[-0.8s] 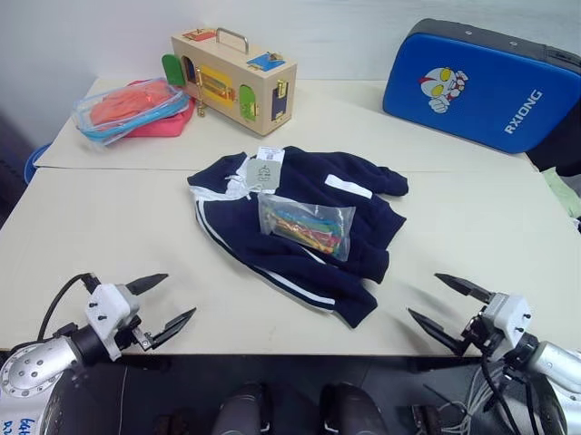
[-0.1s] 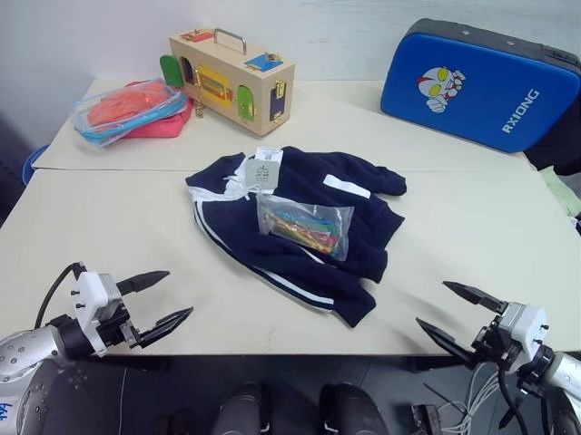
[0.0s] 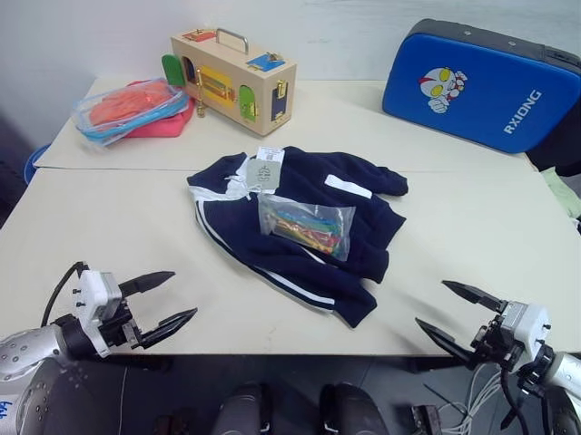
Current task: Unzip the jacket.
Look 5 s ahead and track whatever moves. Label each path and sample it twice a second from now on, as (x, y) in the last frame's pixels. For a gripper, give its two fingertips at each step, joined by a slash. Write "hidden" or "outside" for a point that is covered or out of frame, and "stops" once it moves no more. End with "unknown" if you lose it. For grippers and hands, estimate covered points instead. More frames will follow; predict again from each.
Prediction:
navy jacket with white stripes: (301, 227) (301, 227) (301, 227) (301, 227) (301, 227) (301, 227) (301, 227) (303, 222) (331, 258) (338, 271) (338, 275)
clear bag of colorful sticks: (306, 227) (304, 227) (291, 229) (363, 181) (440, 163) (479, 185) (517, 208) stops
paper tags on zipper pull: (264, 170) (264, 170) (264, 170) (264, 170) (264, 170) (264, 170) (264, 170) (267, 171) (284, 219) (290, 245) (290, 248)
left gripper: (176, 273)/(198, 308) (196, 259)/(216, 296) (202, 257)/(224, 296) (203, 255)/(226, 295) (202, 248)/(223, 287) (198, 239)/(216, 278) (193, 230)/(209, 268) (214, 221)/(222, 245) (232, 309)/(232, 318) (246, 341)/(247, 346) (212, 309)/(217, 333)
right gripper: (441, 281)/(415, 317) (350, 251)/(342, 264) (303, 231)/(303, 235) (377, 183)/(378, 188) (410, 178)/(409, 192) (376, 216)/(371, 245) (342, 254)/(332, 298) (342, 266)/(339, 286) (410, 296)/(411, 307) (432, 303)/(434, 313) (466, 270)/(459, 301)

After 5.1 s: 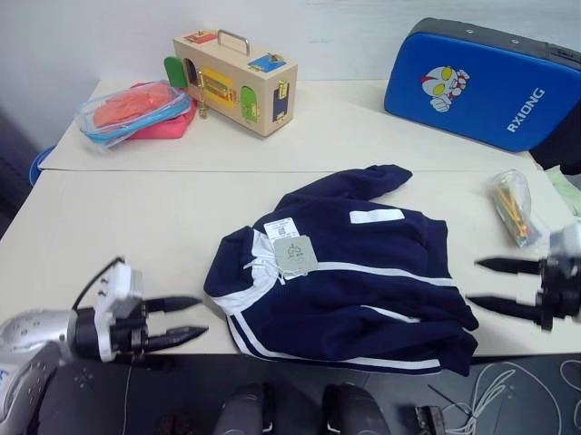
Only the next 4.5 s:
clear bag of colorful sticks: (517, 208) (517, 208) (517, 208) (516, 207) (510, 207) (505, 206) (501, 206) (498, 206) (498, 206) (510, 206)
paper tags on zipper pull: (290, 248) (289, 248) (282, 245) (284, 238) (313, 231) (342, 224) (428, 217) (516, 211) (517, 215) (516, 250)
left gripper: (203, 301)/(209, 329) (228, 250)/(239, 290) (229, 257)/(239, 296) (235, 246)/(245, 285) (247, 245)/(256, 283) (260, 243)/(266, 281) (258, 246)/(264, 283) (254, 250)/(260, 287) (252, 252)/(258, 289) (211, 255)/(221, 293)
right gripper: (474, 262)/(465, 298) (338, 245)/(333, 269) (276, 272)/(276, 276) (280, 260)/(280, 264) (306, 253)/(306, 256) (333, 245)/(333, 248) (415, 236)/(416, 238) (500, 227)/(501, 230) (502, 233)/(503, 236) (554, 241)/(521, 261)

